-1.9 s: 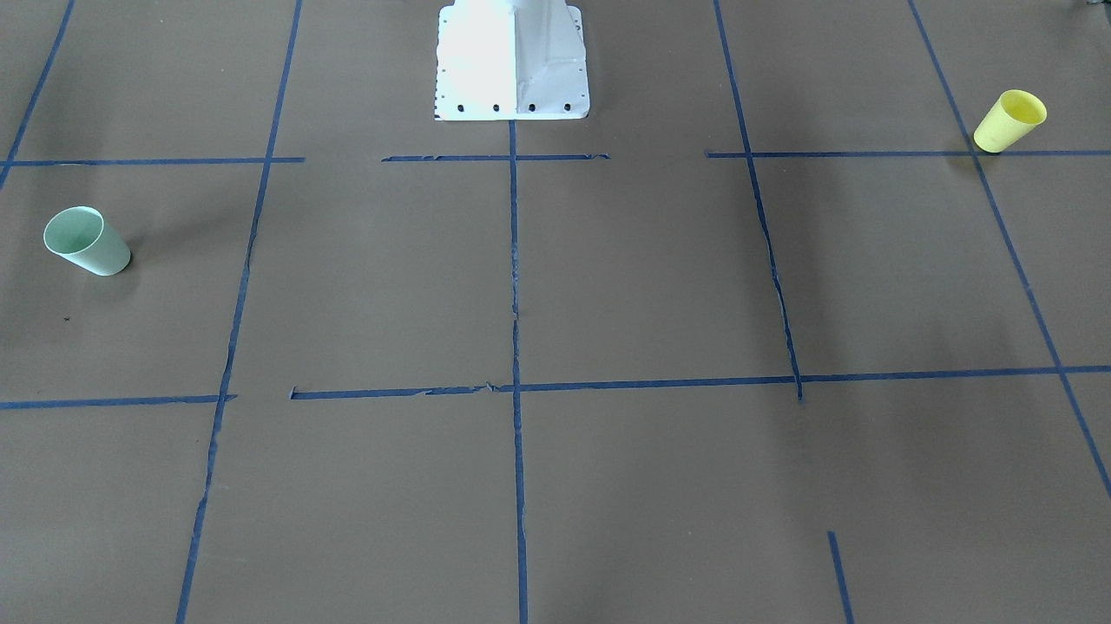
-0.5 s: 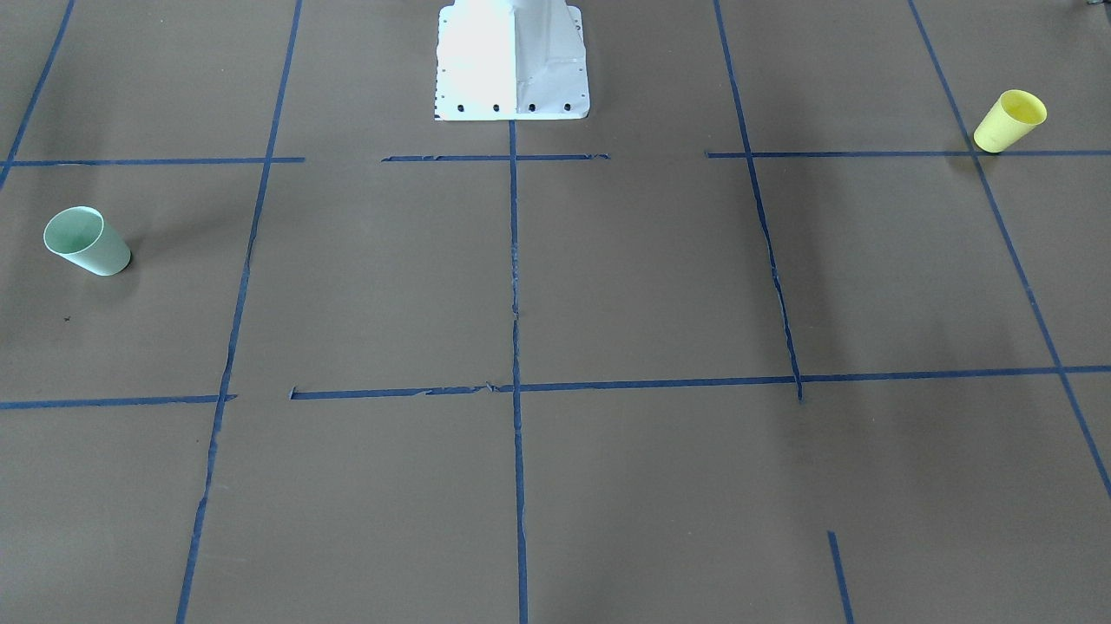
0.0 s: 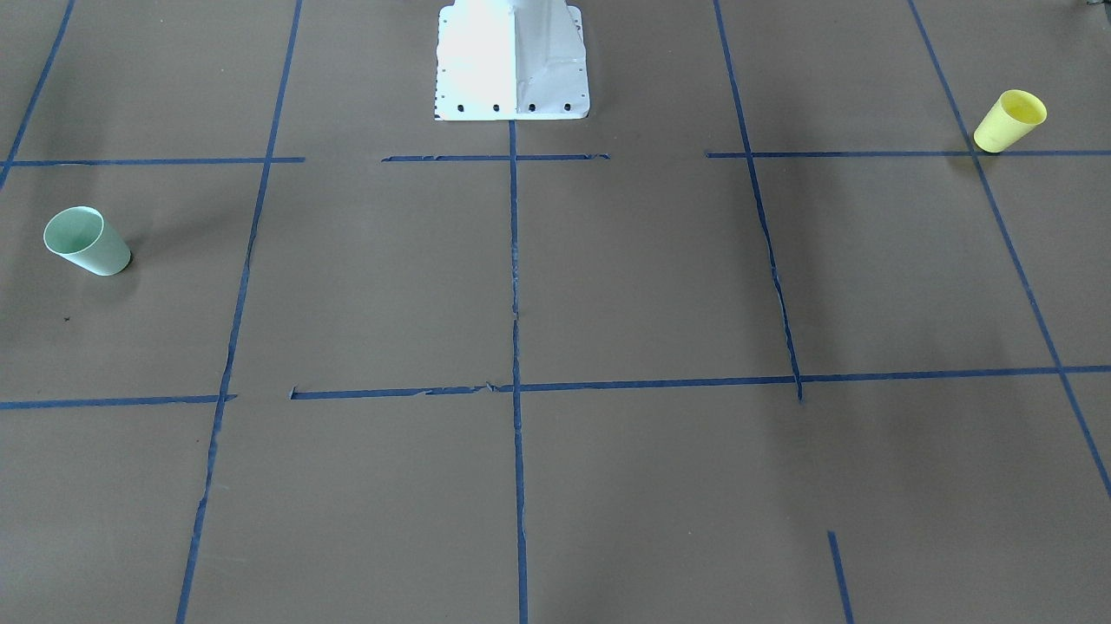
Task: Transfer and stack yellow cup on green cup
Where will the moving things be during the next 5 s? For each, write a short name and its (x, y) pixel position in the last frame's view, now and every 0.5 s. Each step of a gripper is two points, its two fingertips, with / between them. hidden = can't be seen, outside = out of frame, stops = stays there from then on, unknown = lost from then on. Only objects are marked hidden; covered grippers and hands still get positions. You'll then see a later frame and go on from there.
robot's left gripper: outside outside/(1091, 181) (1048, 185)/(997, 206) (989, 192)/(947, 233) (982, 148)/(957, 200) (959, 103)/(960, 157) (955, 78)/(968, 130) (957, 97)/(975, 145) (969, 105)/(995, 148) (981, 105)/(1012, 145) (987, 103)/(1020, 141)

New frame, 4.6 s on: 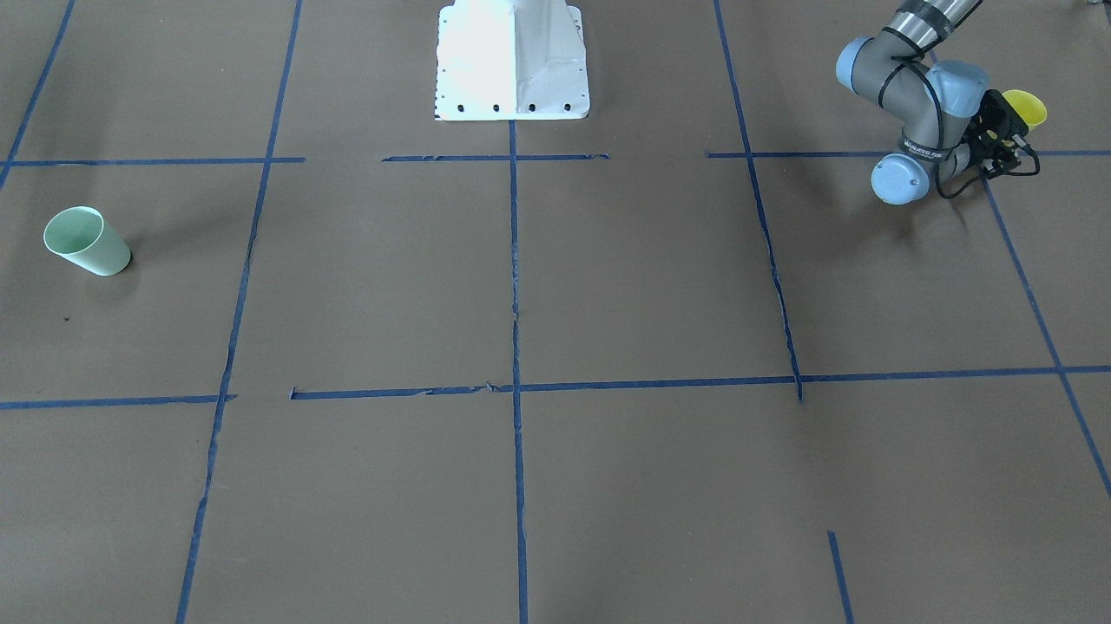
yellow cup: (1009, 121) (1016, 118) (1024, 114) (1038, 108) (1055, 139) (1061, 198) (1059, 259) (1016, 315) (938, 331) (858, 339) (761, 294)
robot's left gripper: (982, 105)/(1014, 144) (987, 103)/(1020, 141) (994, 106)/(1025, 139) (1026, 94)/(1050, 123) (1073, 124)/(1086, 160) (1076, 194)/(1071, 234) (1066, 264)/(1045, 303) (1045, 323)/(1001, 351) (1005, 354)/(947, 366) (871, 367)/(810, 355) (731, 326)/(684, 295)
robot's right gripper: outside outside outside outside outside outside outside outside outside outside (68, 162)/outside

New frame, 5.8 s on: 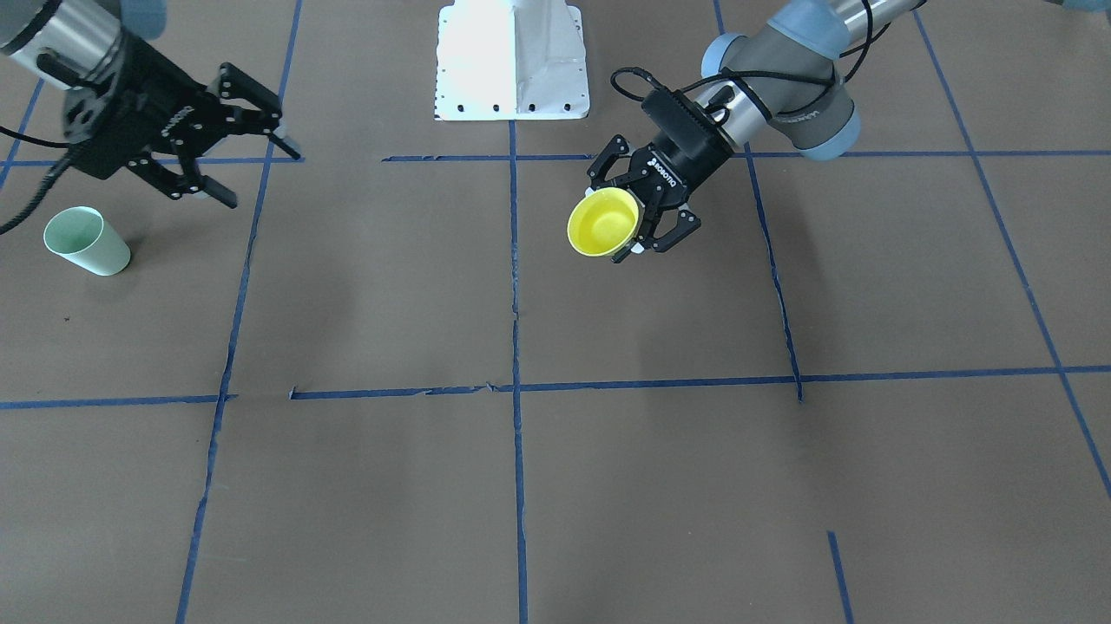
yellow cup: (606, 220) (573, 190) (549, 167) (543, 162) (537, 156) (533, 152) (534, 150) (530, 151) (503, 159) (475, 168) (392, 188)
robot's left gripper: (604, 251)/(572, 213) (572, 223)/(545, 183) (551, 204)/(527, 164) (546, 200)/(525, 162) (539, 196)/(518, 159) (538, 190)/(515, 153) (536, 188)/(514, 152) (536, 188)/(514, 151) (533, 185)/(508, 142) stops
robot's right gripper: (335, 152)/(275, 197) (450, 131)/(385, 170) (505, 133)/(438, 168) (528, 137)/(463, 170) (538, 144)/(476, 173) (537, 151)/(477, 177) (530, 157)/(484, 178) (518, 165)/(504, 172) (509, 172)/(507, 173) (486, 174)/(483, 175) (376, 198)/(373, 199)

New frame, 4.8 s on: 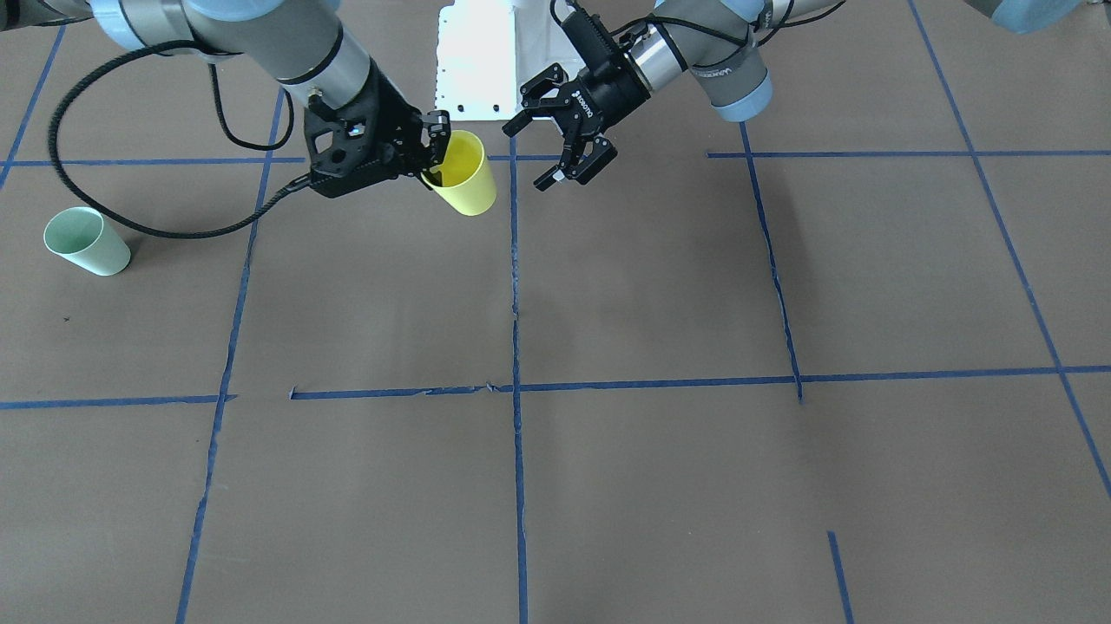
yellow cup: (460, 173) (306, 208) (210, 219) (146, 216) (82, 214) (52, 212) (47, 210) (56, 217) (66, 225) (75, 232) (75, 232)
robot's left gripper: (537, 185)/(507, 135) (546, 198)/(514, 150) (556, 210)/(522, 163) (571, 218)/(534, 172) (573, 220)/(535, 175) (573, 220)/(535, 174) (574, 221)/(535, 175) (573, 221)/(534, 175) (572, 220)/(533, 174) (576, 223)/(537, 178) (620, 258)/(576, 213)
robot's right gripper: (439, 186)/(436, 187) (281, 213)/(278, 214) (156, 223)/(153, 222) (56, 211)/(53, 210) (38, 208)/(36, 208) (31, 204)/(28, 203) (28, 204)/(26, 203) (31, 206)/(28, 205) (42, 208)/(28, 202) (61, 209)/(9, 189) (73, 208)/(13, 190)

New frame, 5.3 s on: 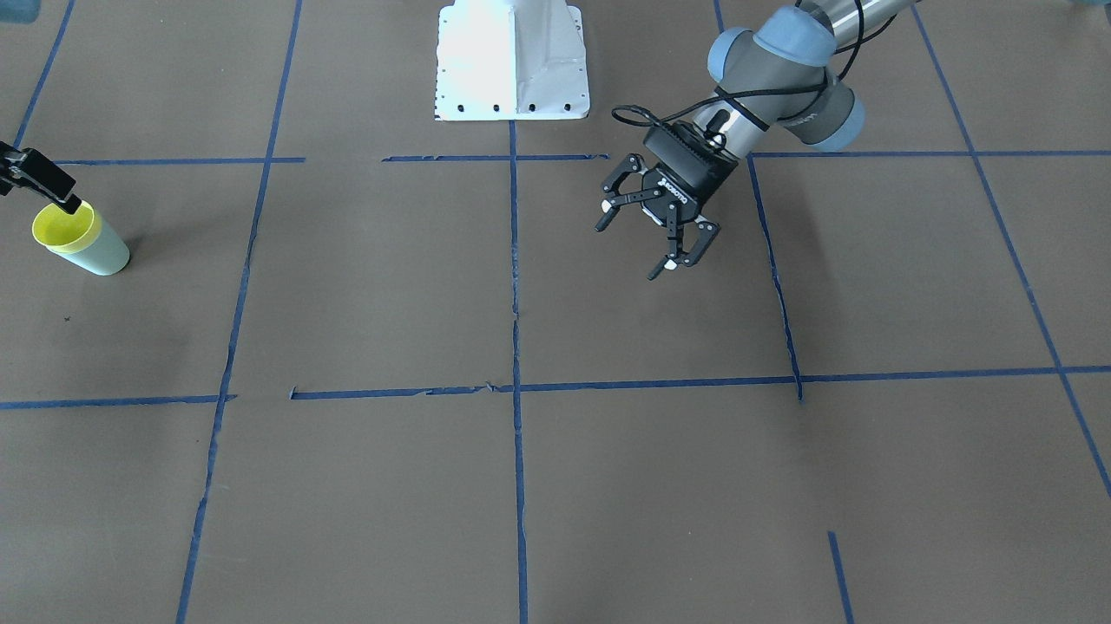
robot's left gripper: (664, 285)/(614, 242) (779, 324)/(720, 292) (902, 324)/(838, 303) (1080, 319)/(1004, 299) outside outside outside outside outside stops
robot's right gripper: (73, 208)/(13, 191) (53, 208)/outside outside outside outside outside outside outside outside outside outside

